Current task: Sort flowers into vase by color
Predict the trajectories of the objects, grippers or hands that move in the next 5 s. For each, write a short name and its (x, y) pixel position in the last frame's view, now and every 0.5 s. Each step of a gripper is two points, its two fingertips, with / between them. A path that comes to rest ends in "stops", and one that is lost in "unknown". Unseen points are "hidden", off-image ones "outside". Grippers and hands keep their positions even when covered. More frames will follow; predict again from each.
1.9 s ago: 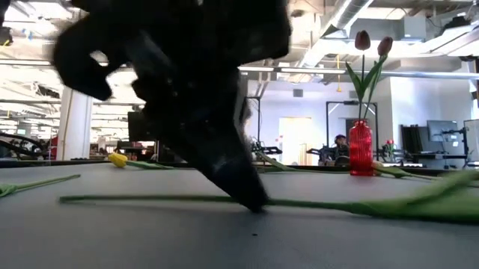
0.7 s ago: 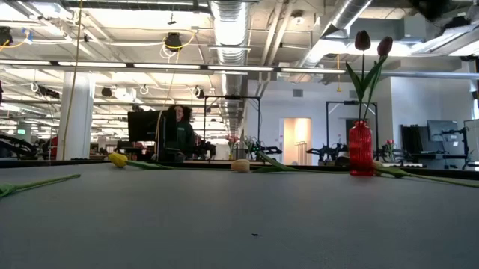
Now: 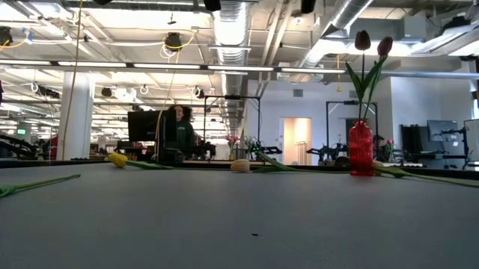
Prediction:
red tulip: hidden hidden hidden hidden hidden (260, 13) (261, 16) (262, 16) (264, 16) (266, 16) (271, 17)
robot's left gripper: outside outside outside outside outside outside outside outside outside (267, 4)/(267, 4) (269, 16)/(269, 16)
robot's right gripper: outside outside outside outside (257, 7)/(257, 7) (260, 10)/(260, 10) (261, 19)/(261, 19) (262, 17)/(262, 17) (262, 8)/(263, 18) outside/(305, 28) (366, 13)/(368, 42)

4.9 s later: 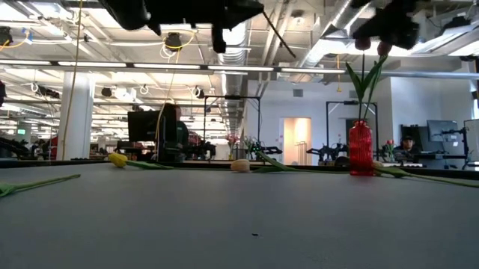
red tulip: (266, 15) (288, 24) (320, 58) (326, 67) (332, 66) (336, 70) (338, 82) (341, 86) (347, 94) (350, 97) (350, 97)
robot's left gripper: (263, 8)/(263, 8) (295, 27)/(295, 27) (328, 57)/(328, 57) (332, 71)/(332, 71) (338, 70)/(338, 70) (344, 75)/(347, 74) (342, 95)/(350, 90) (331, 80)/(337, 77) (318, 72)/(324, 68) (245, 50)/(247, 40) (159, 14)/outside
robot's right gripper: (353, 10)/(355, 39) (397, 2)/(401, 35) (404, 6)/(409, 37) (404, 7)/(409, 38) (404, 6)/(409, 37) (404, 6)/(409, 37) (405, 6)/(409, 37) (405, 8)/(409, 38) (396, 17)/(401, 44) (376, 30)/(383, 52) (356, 25)/(358, 44)

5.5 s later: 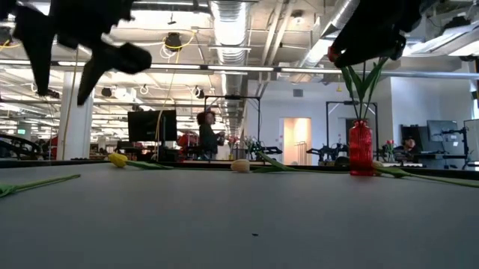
red tulip: (19, 187) (19, 187) (19, 187) (70, 156) (202, 75) (226, 24) (214, 8) (223, 6) (228, 5) (231, 6) (242, 7)
robot's left gripper: (77, 103)/(44, 95) (76, 159)/(41, 159) (62, 181)/(31, 183) (44, 187)/(41, 187) (135, 133)/(134, 133) (220, 21)/(220, 21) outside outside outside outside outside
robot's right gripper: (332, 53)/(336, 68) (321, 47)/(327, 65) (318, 43)/(325, 62) (318, 43)/(325, 62) (325, 52)/(331, 70) (343, 36)/(347, 56) (334, 23)/(338, 44) outside outside outside outside

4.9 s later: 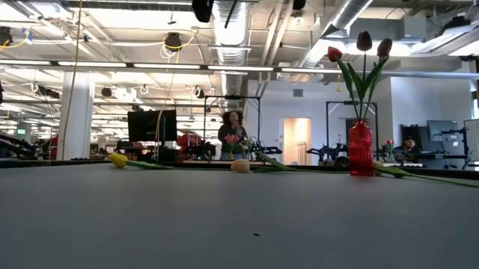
red tulip: (234, 7) (277, 10) (321, 13) (365, 16) (366, 24) (366, 31) (365, 37) (364, 42) (367, 43) (367, 45) (363, 48)
robot's left gripper: outside outside (243, 12)/outside (242, 15)/(245, 1) (242, 18)/(245, 5) (240, 25)/(244, 13) (240, 26)/(244, 14) (238, 32)/(242, 20) (236, 37)/(239, 27) (235, 39)/(238, 29) (234, 41)/(238, 32)
robot's right gripper: outside outside outside (361, 1)/(361, 2) (373, 25)/(373, 25) (364, 30)/(364, 30) (358, 46)/(359, 46) (358, 50)/(358, 50) (359, 49)/(359, 49) (367, 56)/(367, 56) (360, 57)/(360, 57)

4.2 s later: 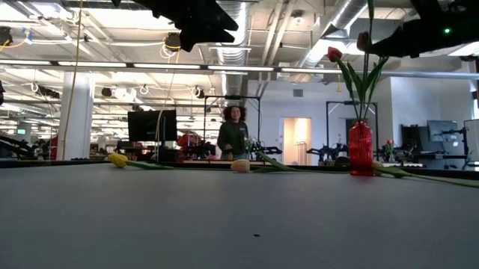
red tulip: (369, 43) (365, 46) (361, 49) (357, 52) (354, 57) (351, 63) (351, 65) (351, 70) (353, 78) (356, 92) (358, 93)
robot's left gripper: (235, 39)/(238, 29) (235, 40)/(238, 30) (234, 42)/(238, 32) (234, 42)/(237, 33) (234, 42)/(237, 33) (234, 43)/(237, 33) (234, 43)/(237, 34) (232, 46)/(236, 36) stops
robot's right gripper: (364, 51)/(364, 51) (365, 61)/(366, 61) (356, 62)/(356, 62) (354, 66)/(355, 66) (355, 68)/(355, 68) (350, 78)/(350, 78) (352, 79)/(353, 79) (354, 85)/(354, 85) (352, 85)/(355, 85) (354, 92)/(362, 93) (362, 84)/(370, 87)

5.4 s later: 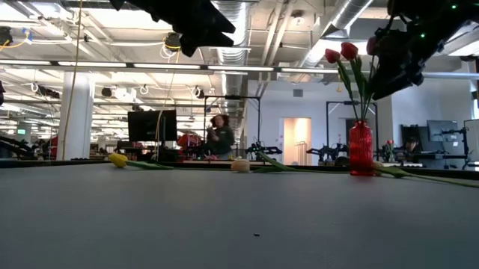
yellow tulip: hidden hidden hidden hidden hidden hidden hidden hidden hidden (401, 99) (318, 30)
robot's left gripper: (233, 43)/(235, 32) (222, 49)/(222, 34) (221, 47)/(220, 32) (221, 48)/(220, 33) (222, 52)/(222, 39) (225, 52)/(226, 40) (224, 57)/(226, 45) (224, 58)/(226, 46) (224, 58)/(226, 46) (224, 57)/(227, 44) (241, 10)/outside
robot's right gripper: (366, 94)/(373, 99) (393, 96)/(397, 103) (419, 81)/(425, 97) outside outside outside outside outside outside (397, 103)/(398, 104) (277, 2)/(277, 4)

